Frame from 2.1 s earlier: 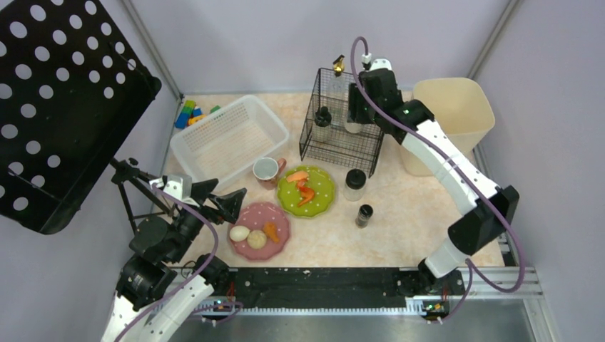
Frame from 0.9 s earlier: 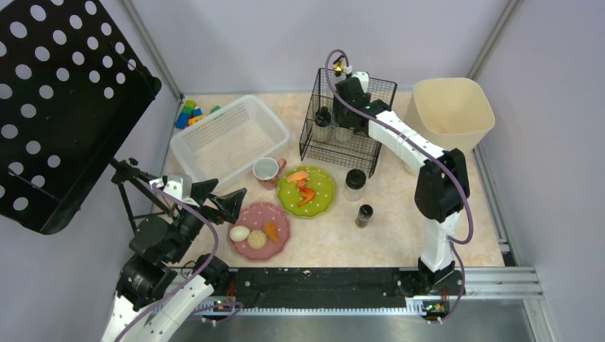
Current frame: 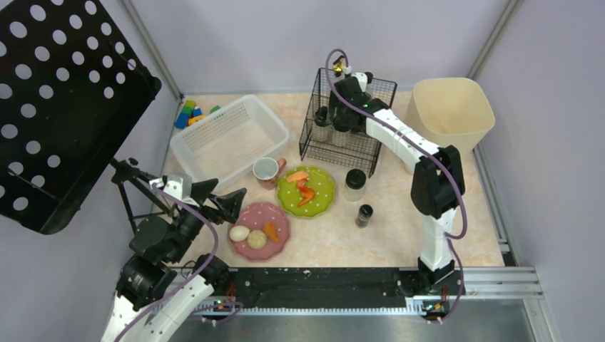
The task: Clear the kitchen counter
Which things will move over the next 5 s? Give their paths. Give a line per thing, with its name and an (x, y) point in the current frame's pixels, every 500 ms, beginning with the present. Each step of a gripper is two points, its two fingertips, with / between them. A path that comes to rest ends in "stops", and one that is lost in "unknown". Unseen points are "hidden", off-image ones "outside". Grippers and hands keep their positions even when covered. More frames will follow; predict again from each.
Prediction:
black-lidded glass jar: (354, 184) (354, 184) (354, 184) (354, 184) (354, 184) (354, 184) (352, 178) (349, 163) (358, 129) (366, 117) (365, 121)
robot's right gripper: (332, 119)/(353, 120) (334, 115)/(358, 115) (350, 158)/(379, 155) (349, 179)/(376, 175) (342, 182)/(368, 179) (343, 183)/(366, 180) (345, 185)/(363, 182) (338, 174)/(357, 170) (348, 125)/(370, 123) (360, 113)/(380, 114) (357, 119)/(376, 120)

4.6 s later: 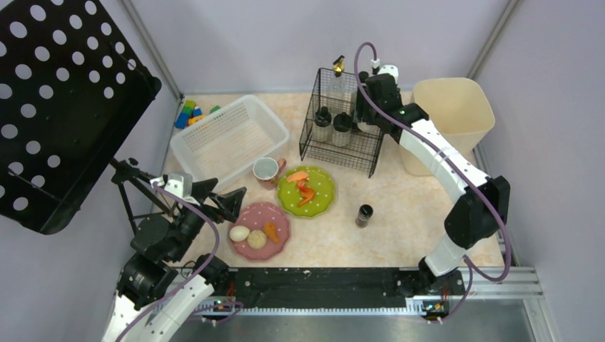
black-lidded glass jar: (367, 116) (364, 123) (363, 130) (362, 135) (362, 135) (362, 135) (362, 135) (362, 135) (362, 135) (362, 135) hidden
small pepper shaker: (364, 215) (364, 215) (364, 215) (364, 215) (364, 215) (364, 215) (364, 215) (363, 215) (362, 215) (359, 195) (355, 153)
robot's right gripper: (360, 113)/(380, 114) (356, 120)/(375, 121) (356, 126)/(374, 128) (351, 123)/(374, 127) (360, 113)/(384, 118) (359, 141)/(385, 142) (355, 202)/(379, 195) (353, 214)/(374, 206) (358, 215)/(370, 211) (354, 193)/(366, 189) (348, 146)/(361, 143)

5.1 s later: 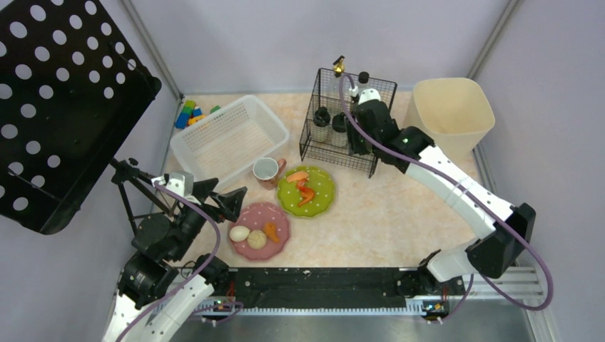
green dotted plate: (306, 191) (306, 191) (306, 191) (306, 191) (306, 191) (306, 191) (306, 191) (306, 191) (306, 191) (310, 196) (318, 205)
toy salmon slice: (297, 176) (297, 176) (297, 176) (297, 176) (297, 176) (297, 176) (297, 176) (297, 176) (297, 176) (299, 182) (304, 192)
orange toy chicken wing: (305, 194) (305, 194) (305, 194) (305, 194) (305, 194) (305, 194) (305, 194) (305, 194) (305, 194) (310, 199) (318, 207)
robot's left gripper: (218, 179)/(245, 186) (218, 179)/(245, 186) (218, 179)/(245, 186) (218, 179)/(245, 186) (223, 177)/(250, 184) (242, 181)/(268, 186) (256, 192)/(280, 192) (258, 198)/(282, 196) (257, 197)/(280, 196) (255, 199)/(279, 197) (262, 203)/(286, 202)
robot's right gripper: (350, 142)/(363, 140) (348, 139)/(360, 137) (343, 146)/(353, 144) (334, 143)/(357, 141) (343, 128)/(368, 125) (346, 171)/(370, 165) (338, 205)/(358, 202) (329, 204)/(344, 207) (324, 203)/(333, 206) (327, 204)/(329, 205) (343, 211)/(345, 211)

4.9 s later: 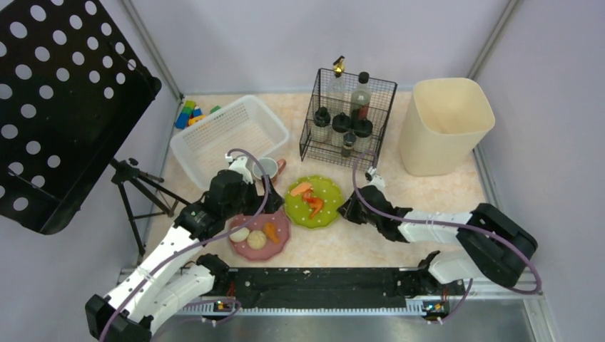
green dotted plate: (314, 201) (330, 214) (346, 217) (349, 219) (349, 219) (349, 219) (348, 219) (348, 218) (349, 217) (348, 216) (341, 216)
toy salmon slice: (301, 188) (313, 204) (328, 207) (332, 207) (332, 207) (332, 207) (331, 207) (331, 206) (331, 206) (330, 205) (323, 204)
orange toy chicken wing: (314, 204) (330, 216) (345, 219) (347, 220) (347, 220) (347, 220) (346, 220) (346, 219) (347, 218) (346, 217) (339, 218)
robot's left gripper: (259, 201)/(283, 200) (274, 210)/(297, 210) (294, 213)/(316, 216) (308, 216)/(324, 218) (315, 218)/(319, 218) (319, 218)/(319, 218) (318, 218)/(318, 218) (318, 218)/(318, 218) (320, 216)/(320, 216) (319, 216)/(319, 216) (309, 215)/(309, 215)
robot's right gripper: (338, 209)/(340, 210) (358, 217)/(359, 217) (373, 221)/(374, 221) (376, 224)/(377, 224) (376, 224)/(377, 224) (376, 224)/(377, 224) (367, 220)/(380, 225) (365, 222)/(375, 226) (362, 220)/(368, 224) (363, 218)/(367, 222) (364, 224)/(365, 224)

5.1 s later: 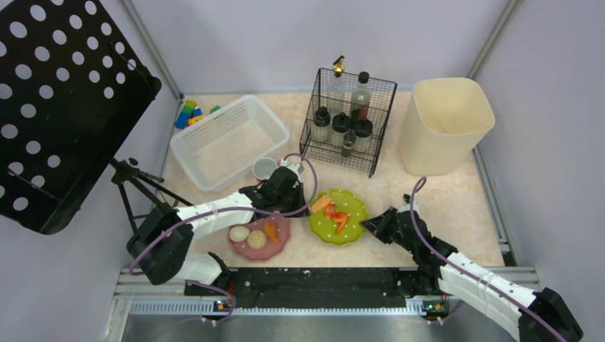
green dotted plate: (338, 216) (338, 218) (342, 219) (346, 220) (346, 220) (347, 219) (346, 216) (343, 216) (339, 215) (337, 212) (329, 195)
toy salmon slice: (320, 204) (320, 204) (324, 206) (329, 207) (329, 207) (331, 206) (329, 205) (325, 206) (321, 205) (319, 201) (311, 184)
orange toy chicken wing: (337, 218) (336, 219) (340, 220) (345, 221) (345, 221) (346, 220) (345, 218) (341, 217) (338, 216) (336, 213) (328, 196)
robot's left gripper: (308, 213)/(308, 213) (306, 213)/(306, 213) (309, 217)/(309, 217) (317, 217)/(317, 217) (317, 218)/(317, 218) (319, 217)/(319, 217) (318, 217)/(318, 217) (314, 220)/(314, 220) (307, 215)/(308, 215) (292, 202)/(304, 203) (279, 194)/(295, 195)
robot's right gripper: (363, 222)/(364, 223) (361, 223)/(362, 223) (363, 225)/(364, 226) (371, 226)/(372, 227) (369, 223)/(375, 228) (363, 221)/(368, 226) (362, 218)/(365, 221) (359, 218)/(361, 221) (354, 215)/(356, 217) (353, 214)/(355, 217) (347, 200)/(349, 203)

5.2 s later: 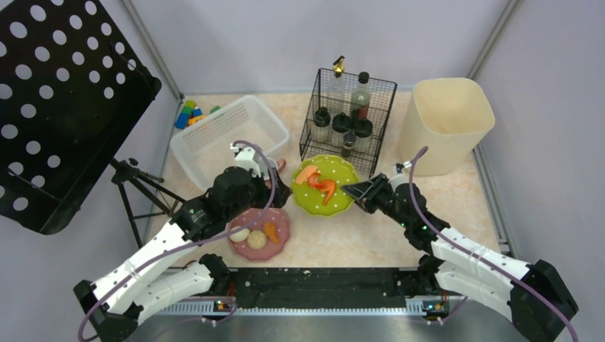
green dotted plate: (325, 185) (342, 142) (388, 107) (435, 97) (461, 98) (477, 105) (485, 102) (480, 95) (470, 93) (463, 88) (458, 81)
toy salmon slice: (306, 174) (324, 128) (373, 89) (422, 78) (449, 81) (466, 90) (473, 89) (466, 86) (451, 97) hidden hidden
orange toy chicken wing: (323, 186) (340, 144) (386, 107) (432, 97) (458, 98) (471, 106) (478, 103) (472, 99) (457, 103) hidden hidden
robot's left gripper: (268, 188)/(291, 190) (259, 188)/(285, 189) (261, 189)/(287, 191) (263, 191)/(289, 194) (269, 193)/(293, 197) (277, 198)/(300, 204) (280, 201)/(301, 208) stops
robot's right gripper: (343, 186)/(344, 189) (358, 148)/(359, 152) (405, 115)/(405, 120) (455, 106)/(454, 111) (480, 108)/(479, 114) (487, 120)/(488, 126) (504, 104)/(505, 110) (499, 106)/(502, 111) (483, 91)/(488, 95) (476, 88)/(483, 90) (471, 67)/(479, 67)

